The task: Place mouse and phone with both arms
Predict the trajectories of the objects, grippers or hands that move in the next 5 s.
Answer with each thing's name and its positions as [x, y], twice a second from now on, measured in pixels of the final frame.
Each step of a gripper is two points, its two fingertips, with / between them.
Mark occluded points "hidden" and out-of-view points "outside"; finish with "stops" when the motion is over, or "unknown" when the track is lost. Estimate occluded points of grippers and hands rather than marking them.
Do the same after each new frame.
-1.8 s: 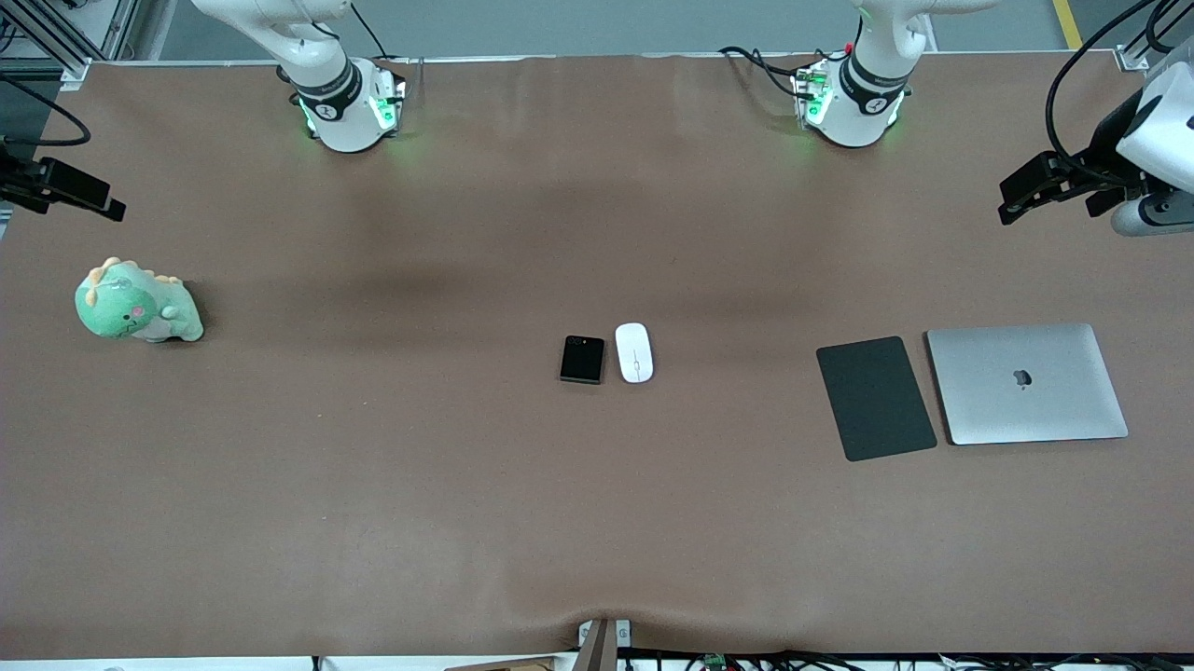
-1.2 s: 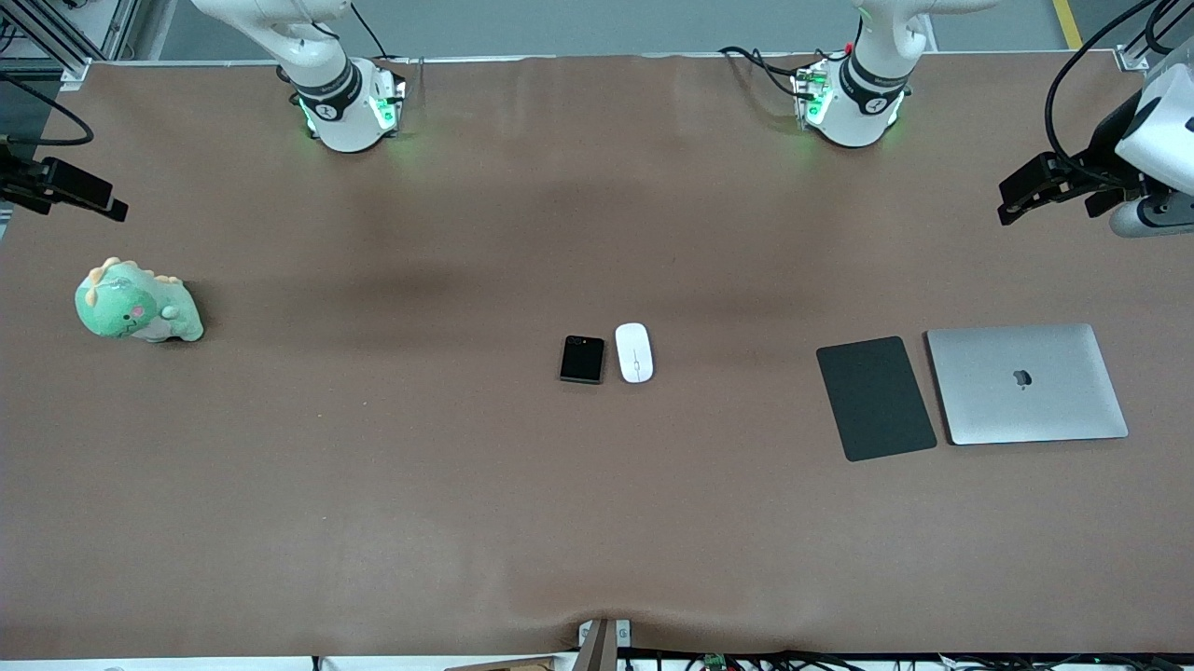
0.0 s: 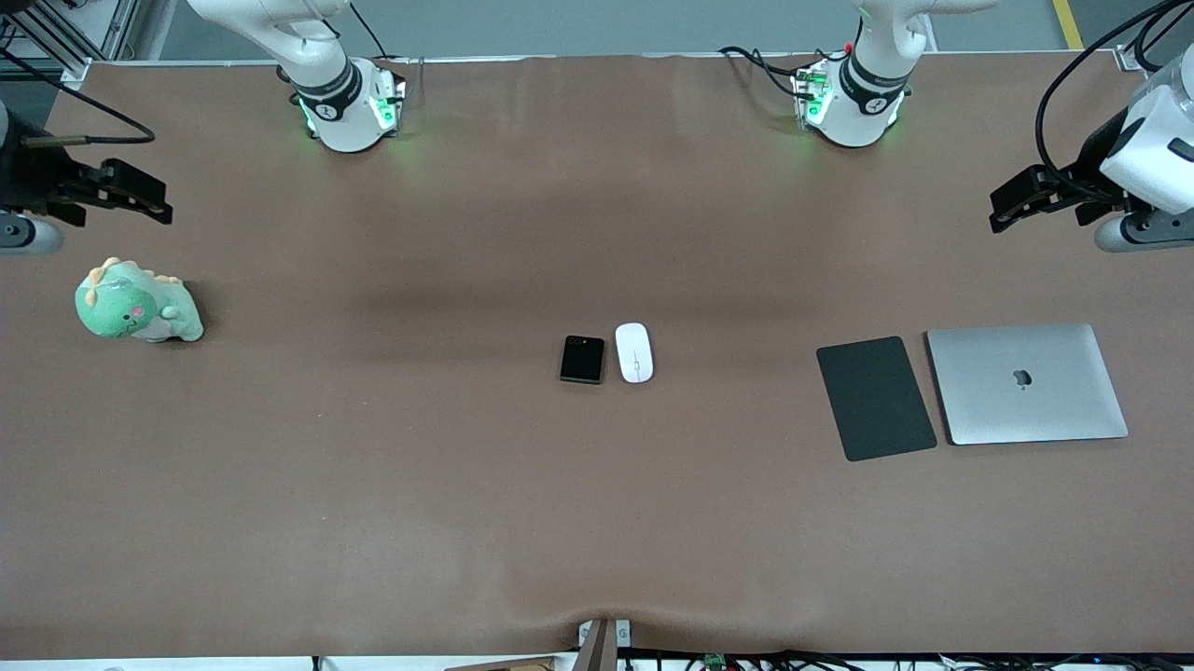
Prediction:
robot's left gripper: [995, 227]/[1074, 220] [992, 231]/[1071, 224] [972, 244]/[1049, 239] [926, 264]/[1000, 258] [881, 292]/[951, 287] [823, 313]/[890, 305] [822, 316]/[888, 307] [821, 316]/[888, 307] [800, 315]/[865, 304] [756, 325]/[818, 313] [725, 332]/[786, 320]
robot's right gripper: [88, 218]/[166, 215] [102, 252]/[179, 249] [115, 249]/[189, 245] [98, 195]/[176, 188] [127, 283]/[200, 278] [162, 353]/[230, 350] [236, 381]/[301, 372] [384, 372]/[444, 352] [458, 365]/[512, 356] [532, 364]/[584, 364] [550, 365]/[599, 370]

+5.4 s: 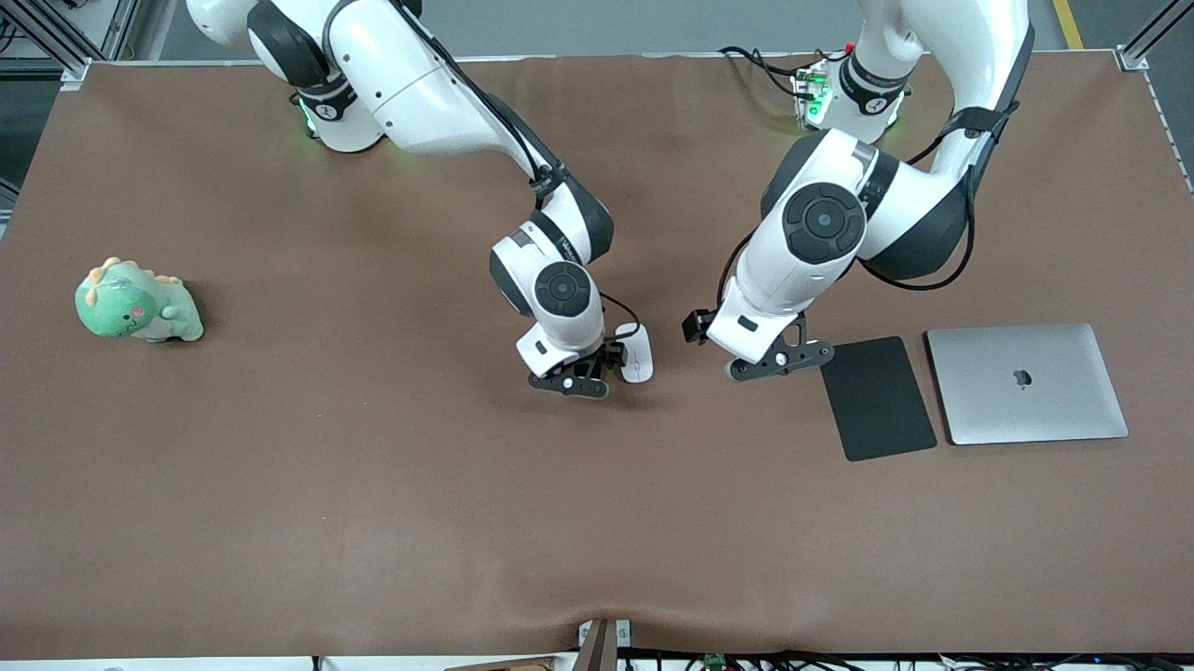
black phone: [582, 360] [582, 360] [579, 373] [540, 392] [461, 413] [374, 435] [335, 417] [307, 388] [256, 369] [225, 355] [221, 345]
robot's left gripper: [700, 338]/[758, 326] [700, 340]/[758, 328] [701, 341]/[759, 328] [698, 344]/[754, 332] [667, 341]/[721, 328] [619, 342]/[669, 331] [608, 349]/[656, 342] [610, 349]/[653, 344] [616, 349]/[648, 345] [621, 359]/[652, 355] [674, 394]/[708, 388]
robot's right gripper: [561, 356]/[609, 363] [559, 360]/[605, 367] [558, 369]/[596, 375] [513, 403]/[554, 406] [435, 412]/[480, 418] [347, 444]/[392, 448] [310, 430]/[353, 436] [292, 391]/[333, 397] [238, 375]/[279, 380] [200, 362]/[240, 366] [202, 346]/[240, 350]

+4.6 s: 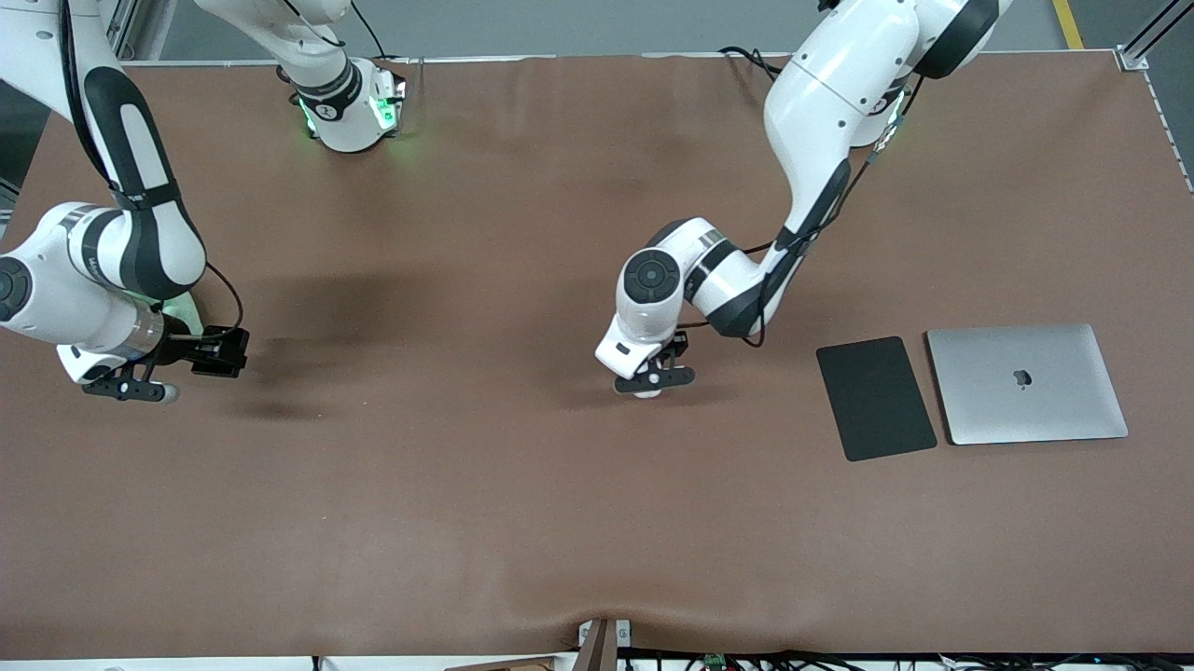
white computer mouse: [644, 367] hidden [813, 408] [852, 412] [871, 408] stops
robot's left gripper: [626, 364]/[657, 360] [692, 398]/[727, 391] [778, 409]/[813, 401] [839, 411]/[873, 405] [857, 404]/[889, 397] [859, 403]/[890, 397] [850, 407]/[898, 399] [890, 423]/[947, 412] [934, 405]/[1001, 391] [974, 349]/[1051, 334] [1003, 304]/[1089, 290]
robot's right gripper: [202, 358]/[240, 362] [203, 345]/[240, 349] [205, 351]/[242, 354] [205, 349]/[242, 352] [194, 356]/[239, 358] [193, 376]/[245, 374] [166, 350]/[227, 349] [110, 273]/[181, 274] [94, 232]/[166, 234] [97, 224]/[170, 226] [104, 223]/[179, 222]

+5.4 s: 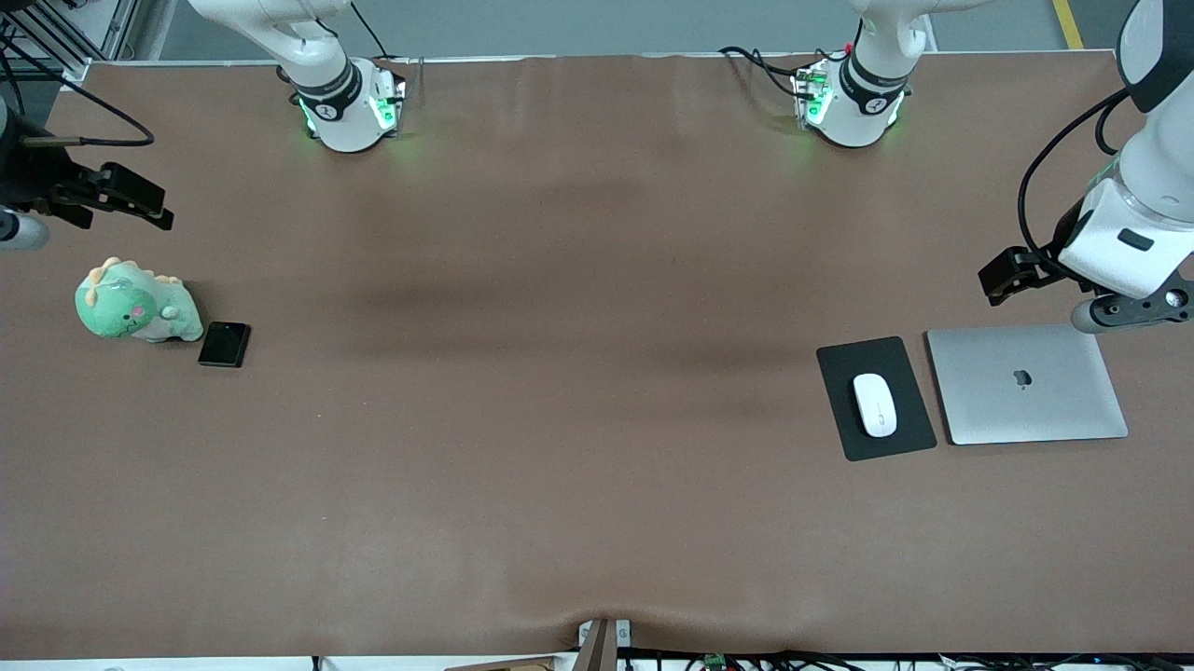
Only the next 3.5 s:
robot's left gripper: [995, 299]/[1078, 286] [993, 298]/[1075, 285] [988, 303]/[1069, 290] [990, 301]/[1072, 288] [988, 301]/[1069, 288] [988, 297]/[1069, 285] [987, 229]/[1066, 220] [1004, 211]/[1084, 204]

